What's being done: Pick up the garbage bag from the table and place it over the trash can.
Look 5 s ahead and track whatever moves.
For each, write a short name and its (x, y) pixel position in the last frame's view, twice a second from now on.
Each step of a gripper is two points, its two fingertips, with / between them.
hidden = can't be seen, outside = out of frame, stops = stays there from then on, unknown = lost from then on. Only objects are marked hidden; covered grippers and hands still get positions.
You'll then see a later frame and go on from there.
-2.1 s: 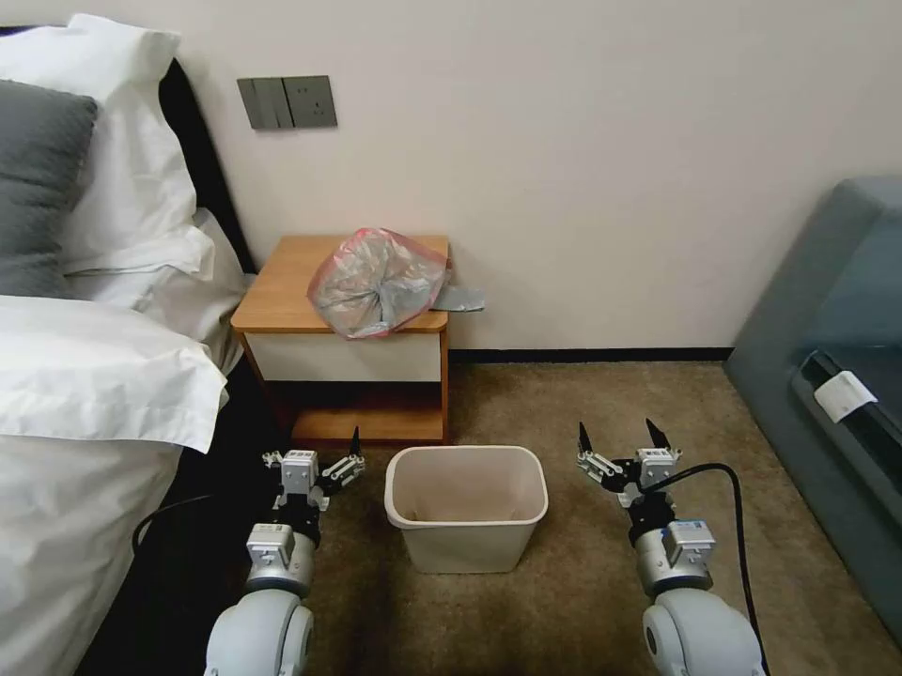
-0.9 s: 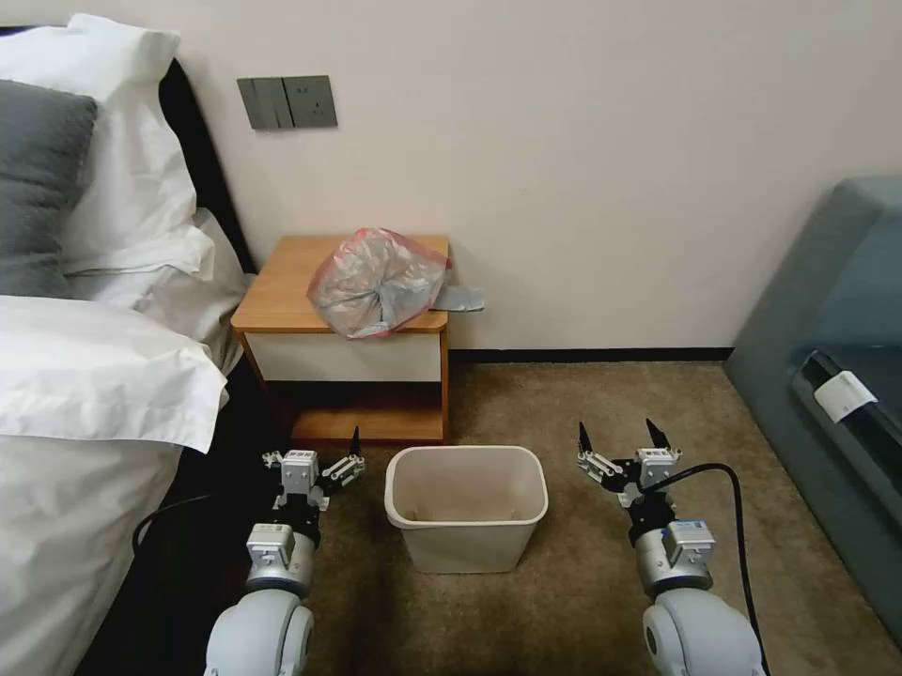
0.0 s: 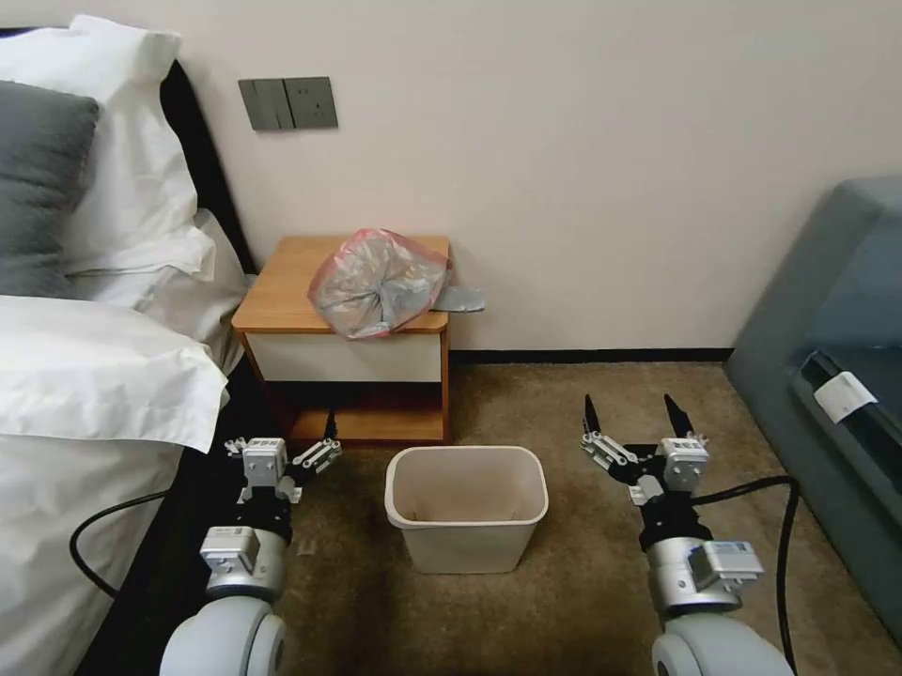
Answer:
gray garbage bag with red drawstring: (383, 283) (383, 283) (383, 283) (383, 283) (383, 283) (383, 283) (383, 283) (383, 283) (382, 285) (375, 300) (371, 361)
robot's left gripper: (258, 406)/(331, 407) (197, 376)/(289, 374) (214, 397)/(296, 394) stops
robot's right gripper: (669, 399)/(591, 398) (673, 399)/(596, 393) (648, 387)/(583, 375) (574, 375)/(545, 349) (529, 344)/(523, 305) (511, 338)/(509, 298) (486, 328)/(482, 290) (468, 314)/(463, 289) (465, 301)/(464, 296) (463, 308)/(463, 308) (454, 347)/(454, 347)

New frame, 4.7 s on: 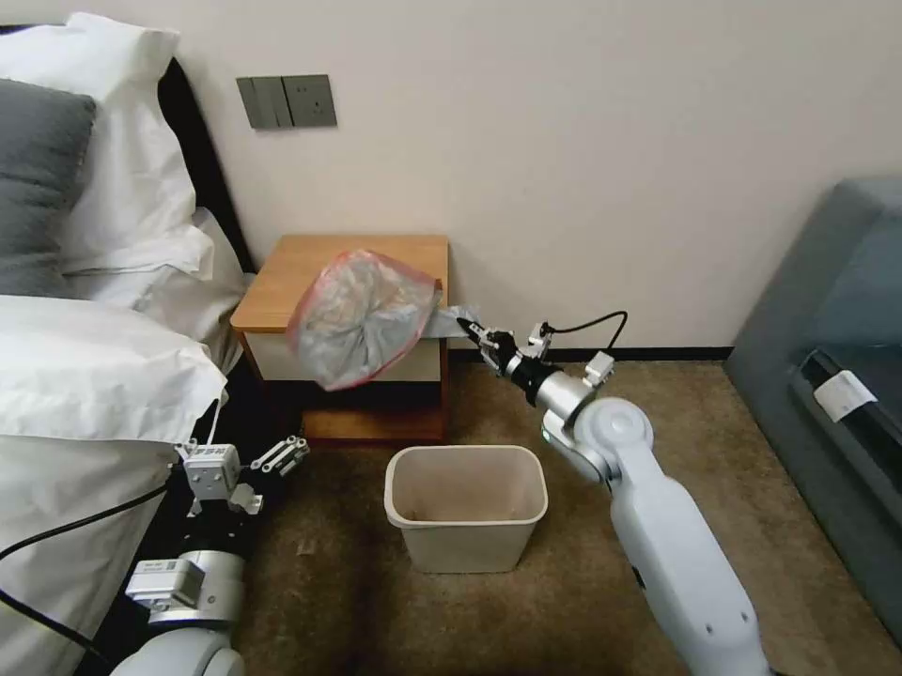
gray garbage bag with red drawstring: (368, 318) (374, 390) (390, 456) (396, 468) (404, 467) (413, 461) (414, 460) (418, 461) stops
robot's left gripper: (217, 401)/(298, 399) (216, 401)/(298, 399) (216, 400)/(298, 398) (215, 402)/(297, 399) (215, 406)/(295, 402) (214, 405)/(295, 400) (212, 405)/(293, 400) (210, 406)/(292, 401) (221, 406)/(301, 403) (288, 405)/(359, 410) (333, 425)/(397, 428)
robot's right gripper: (459, 325)/(459, 324) (451, 366)/(451, 366) (457, 431)/(457, 431) (488, 450)/(488, 450) (494, 474)/(494, 474) (503, 474)/(503, 474) (515, 480)/(496, 462) (534, 475)/(501, 439) (539, 449)/(505, 412) (545, 451)/(510, 414) (553, 456)/(517, 419)

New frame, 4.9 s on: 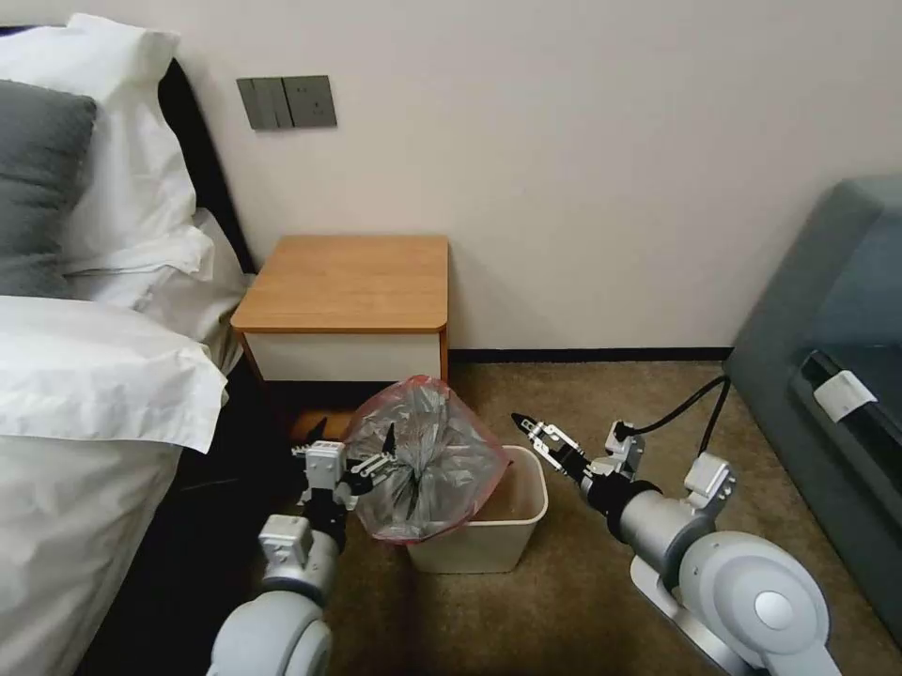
gray garbage bag with red drawstring: (424, 462) (421, 462) (417, 462) (416, 464) (421, 470) (430, 479) (437, 487) (432, 485) (414, 466) (405, 451) (405, 448)
beige trash can: (467, 507) (467, 507) (467, 507) (467, 507) (467, 508) (470, 510) (475, 509) (468, 497) (448, 468) (442, 451) (445, 447)
robot's left gripper: (327, 420)/(393, 425) (350, 443)/(410, 446) (357, 462)/(414, 462) (352, 469)/(409, 468) (364, 480)/(417, 479) (373, 479)/(421, 479) (396, 481)/(414, 480) (399, 476)/(404, 476) (370, 445)/(375, 444) (370, 432)/(375, 432) (369, 428)/(374, 427)
robot's right gripper: (552, 455)/(516, 418) (554, 467)/(518, 430) (555, 465)/(518, 428) (555, 468)/(519, 431) (556, 471)/(520, 435) (557, 471)/(522, 434) (557, 475)/(521, 439) (556, 468)/(517, 435) (523, 458)/(472, 446) (490, 476)/(446, 447) (481, 455)/(450, 433)

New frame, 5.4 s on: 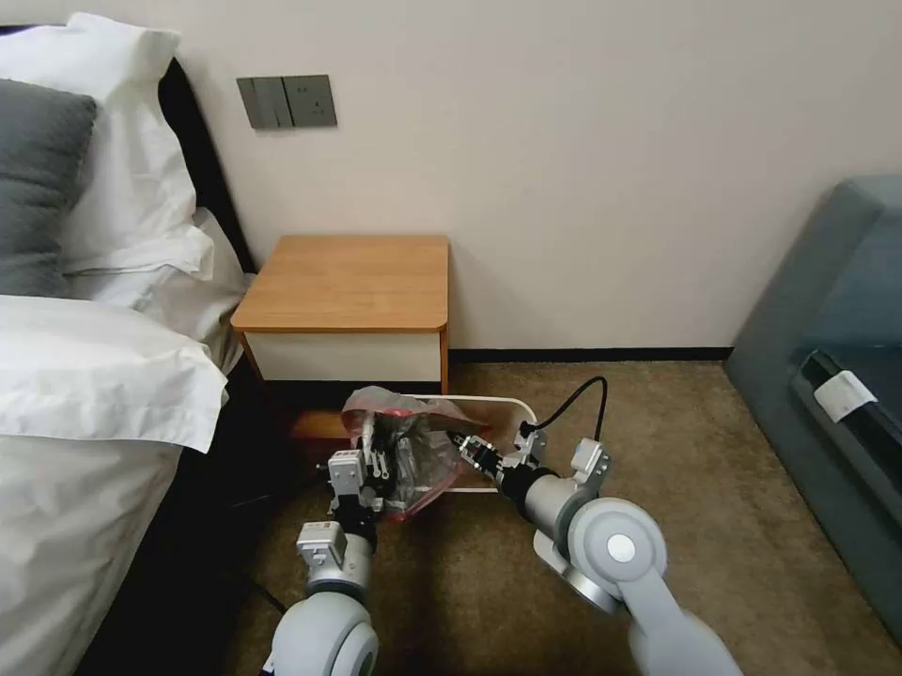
gray garbage bag with red drawstring: (407, 446) (411, 444) (416, 431) (409, 413) (410, 414) (409, 417) stops
beige trash can: (450, 445) (451, 441) (433, 434) (413, 421) (413, 416) (413, 415) (409, 416) (404, 417) (401, 418) (405, 418) (409, 418)
robot's left gripper: (373, 425)/(378, 424) (373, 422)/(378, 422) (356, 425)/(361, 424) (339, 422)/(344, 421) (336, 418)/(341, 417) (335, 413)/(339, 412) (338, 415)/(342, 413) (330, 414)/(335, 413) (324, 414)/(329, 413) (328, 410)/(333, 409) (331, 411)/(336, 410)
robot's right gripper: (464, 446)/(451, 435) (456, 438)/(456, 438) (475, 429)/(475, 429) (500, 416)/(500, 416) (504, 437)/(504, 437) (509, 450)/(509, 450) (515, 436)/(506, 431) (540, 442)/(503, 429) (522, 391)/(463, 418) (489, 378)/(447, 414) (482, 384)/(469, 394)

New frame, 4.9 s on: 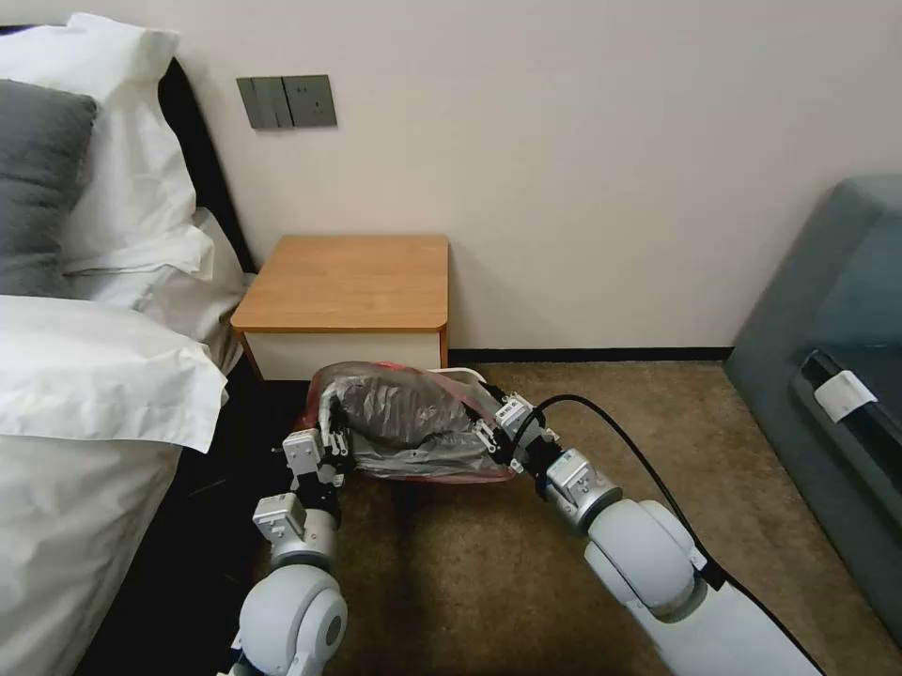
gray garbage bag with red drawstring: (403, 424) (414, 420) (426, 407) (438, 403) (437, 407) (426, 410) (414, 404) (406, 401) stops
beige trash can: (407, 418) (414, 417) (423, 422) (428, 427) (431, 416) (421, 410) (410, 403) (402, 400) stops
robot's left gripper: (330, 410)/(335, 409) (332, 410)/(337, 409) (347, 400)/(352, 400) (352, 385)/(357, 385) (353, 379)/(357, 379) (338, 386)/(342, 385) (323, 387)/(328, 386) (313, 384)/(318, 383) (306, 384)/(310, 383) (307, 379)/(311, 378) (311, 378)/(315, 376)
robot's right gripper: (482, 385)/(464, 401) (488, 372)/(488, 373) (499, 353)/(499, 353) (512, 370)/(512, 370) (516, 390)/(515, 390) (509, 402)/(509, 402) (503, 403)/(501, 404) (536, 377)/(508, 392) (532, 378)/(488, 423) (495, 410)/(470, 443) (489, 423)/(478, 437)

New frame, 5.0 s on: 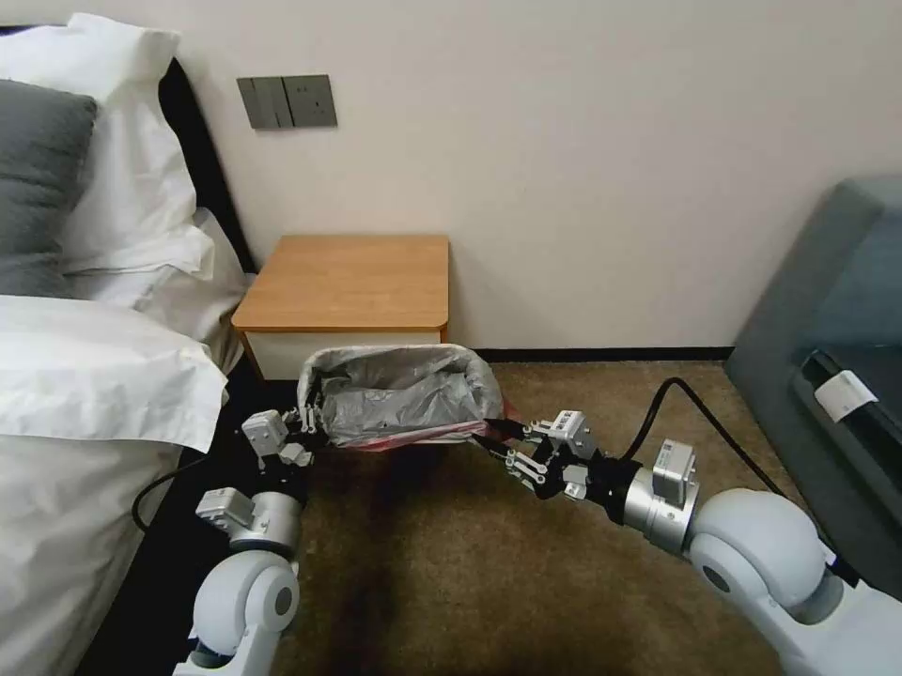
gray garbage bag with red drawstring: (402, 397) (403, 400) (402, 417) (406, 427) (406, 426) (406, 425) (395, 428) (399, 435) (410, 442) stops
beige trash can: (399, 396) (395, 397) (396, 414) (397, 424) (400, 422) (403, 420) (394, 425) (399, 431) (409, 439) (417, 443) (417, 439)
robot's left gripper: (311, 378)/(315, 376) (310, 382)/(315, 381) (310, 394)/(315, 393) (314, 407)/(319, 406) (320, 411)/(325, 409) (323, 408)/(327, 406) (308, 408)/(312, 406) (317, 405)/(322, 404) (333, 402)/(338, 402) (345, 403)/(350, 403) (336, 404)/(340, 403)
robot's right gripper: (489, 423)/(478, 437) (478, 444)/(478, 445) (479, 470)/(479, 471) (477, 486)/(477, 486) (477, 484)/(477, 485) (476, 487)/(476, 488) (495, 480)/(476, 512) (513, 378)/(463, 433) (449, 411)/(432, 444) (400, 432)/(400, 433) (376, 425)/(376, 425)

